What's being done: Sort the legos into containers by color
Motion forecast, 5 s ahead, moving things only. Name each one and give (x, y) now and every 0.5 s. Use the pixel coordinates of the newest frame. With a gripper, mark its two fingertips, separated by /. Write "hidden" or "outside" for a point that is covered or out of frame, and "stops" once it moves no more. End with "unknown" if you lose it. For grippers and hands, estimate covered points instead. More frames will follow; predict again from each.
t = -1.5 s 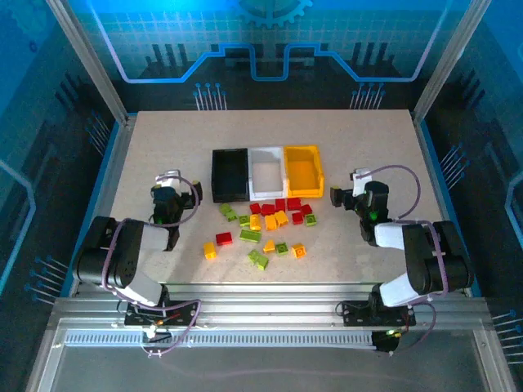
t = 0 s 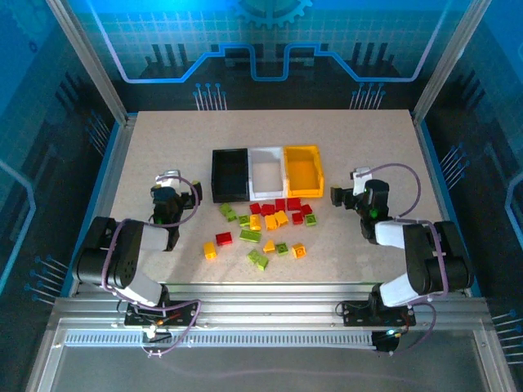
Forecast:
small green lego brick: (311, 220) (311, 220) (311, 220) (311, 220) hidden hidden hidden hidden hidden (306, 163) (306, 163)
robot's left gripper: (162, 182)/(190, 179) (140, 170)/(168, 157) (133, 182)/(151, 159) (193, 178)/(216, 164) (208, 200)/(230, 186) (209, 203)/(230, 189) (208, 209)/(229, 193) (204, 212)/(225, 196) (197, 216)/(222, 203) (200, 212)/(225, 200) (201, 217)/(227, 206)
robot's right gripper: (338, 183)/(365, 181) (348, 160)/(377, 163) (377, 161)/(400, 181) (310, 198)/(335, 203) (304, 222)/(321, 222) (302, 219)/(317, 218) (306, 216)/(316, 215) (296, 169)/(306, 169) (291, 162)/(309, 164) (296, 202)/(320, 203) (286, 235)/(305, 231)

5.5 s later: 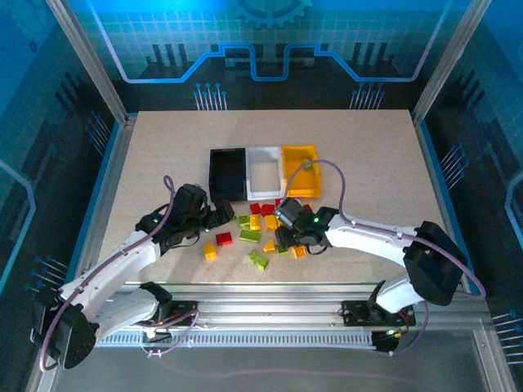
small red lego brick: hidden hidden (315, 235) (322, 241) hidden hidden hidden hidden (261, 179) stops
robot's left gripper: (202, 217)/(227, 206) (202, 219)/(227, 208) (202, 219)/(227, 208) (203, 220)/(228, 209) (204, 220)/(229, 210) (205, 221)/(230, 210) (205, 221)/(230, 211) (196, 224)/(222, 214) (194, 226)/(219, 215) (195, 237)/(220, 228) (200, 245)/(218, 242)
robot's right gripper: (280, 232)/(298, 228) (289, 203)/(307, 203) (307, 215)/(324, 216) (306, 222)/(328, 224) (314, 238)/(329, 240) (315, 237)/(326, 239) (294, 204)/(304, 204) (257, 166)/(266, 166) (252, 165)/(269, 165) (267, 175)/(285, 176) (272, 184)/(290, 185)

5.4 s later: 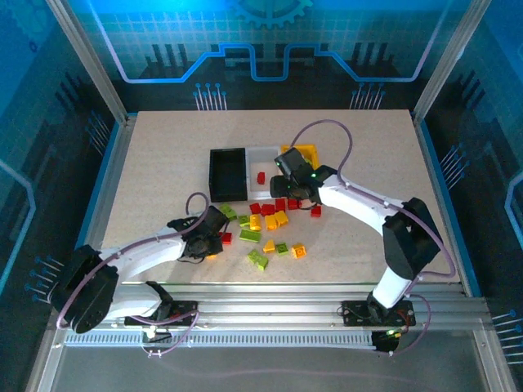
yellow lego brick: (210, 251) hidden (234, 174) stops
yellow lego brick: (298, 251) (298, 251) (298, 251) (298, 251) (298, 251) hidden hidden hidden (224, 178) stops
robot's left gripper: (206, 241)/(214, 240) (212, 176)/(220, 173) (222, 162)/(233, 159) (216, 156)/(243, 147) (212, 208)/(239, 200) (202, 215)/(229, 207) (194, 219)/(222, 210) (189, 224)/(217, 215) (199, 227)/(226, 221) (210, 231)/(233, 230) (216, 227)/(230, 226)
robot's right gripper: (275, 182)/(293, 184) (285, 191)/(303, 193) (292, 200)/(312, 202) (300, 206)/(321, 210) (289, 240)/(308, 239) (292, 246)/(302, 244) (242, 185)/(251, 183) (213, 170)/(229, 168) (231, 170)/(250, 168) (255, 191)/(275, 190) (261, 187)/(281, 187)

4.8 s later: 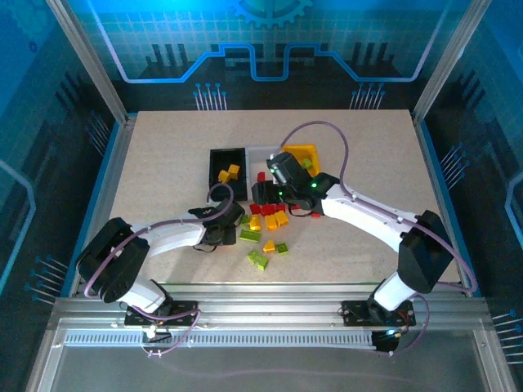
small red lego brick: (315, 212) (315, 212) hidden hidden hidden hidden hidden (263, 181) (257, 185) stops
robot's left gripper: (214, 230)/(229, 230) (231, 196)/(245, 195) (258, 157)/(272, 157) (256, 156)/(285, 155) (213, 215)/(242, 212) (203, 224)/(231, 217) (200, 223)/(228, 216) (198, 227)/(226, 220) (198, 225)/(226, 218) stops
robot's right gripper: (256, 187)/(275, 186) (274, 193)/(293, 194) (293, 210)/(313, 212) (306, 211)/(327, 215) (305, 203)/(321, 207) (308, 206)/(317, 207) (267, 172)/(276, 172) (252, 163)/(272, 163) (267, 213)/(290, 210) (270, 245)/(289, 240) (264, 239)/(279, 236)

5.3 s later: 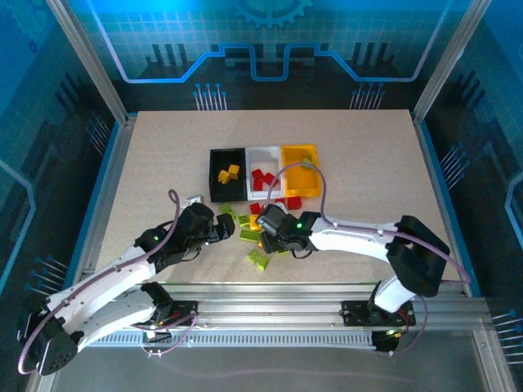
small green lego brick: (281, 249) hidden hidden hidden (296, 177) (294, 178) (294, 178) hidden hidden hidden (294, 178)
small green lego brick: (261, 262) (261, 262) (261, 262) (261, 262) (261, 262) (261, 262) hidden hidden hidden hidden (307, 184)
robot's right gripper: (264, 236)/(283, 231) (270, 244)/(288, 239) (278, 243)/(287, 240) (293, 171)/(302, 172) (289, 162)/(306, 165) (266, 208)/(288, 204) (250, 264)/(269, 252) (251, 263)/(264, 254) (260, 245)/(269, 240) (289, 164)/(299, 165) (286, 162)/(306, 165)

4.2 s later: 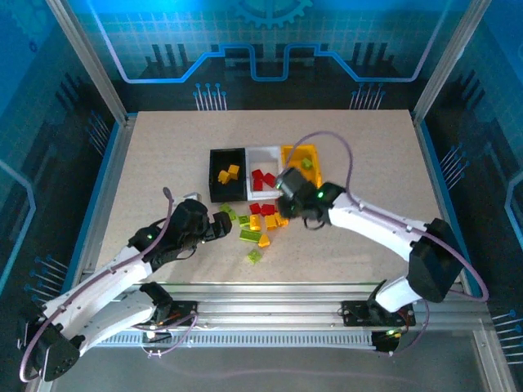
sloped yellow lego brick: (264, 241) (264, 241) (264, 241) (264, 241) hidden hidden hidden hidden (236, 175) (235, 186) (235, 186)
robot's left gripper: (196, 222)/(224, 215) (202, 224)/(229, 218) (211, 227)/(238, 224) (246, 229)/(267, 234) (263, 229)/(277, 235) (267, 232)/(275, 236) (243, 190)/(251, 190) (222, 152)/(230, 151) (219, 153)/(241, 149) (205, 184)/(233, 177) (191, 215)/(219, 207)
robot's right gripper: (281, 201)/(291, 199) (291, 165)/(302, 166) (288, 163)/(307, 166) (296, 186)/(316, 189) (306, 186)/(326, 190) (309, 185)/(329, 189) (308, 186)/(328, 191) (294, 197)/(315, 200) (262, 235)/(284, 229) (241, 252)/(262, 242) (244, 256)/(254, 251)

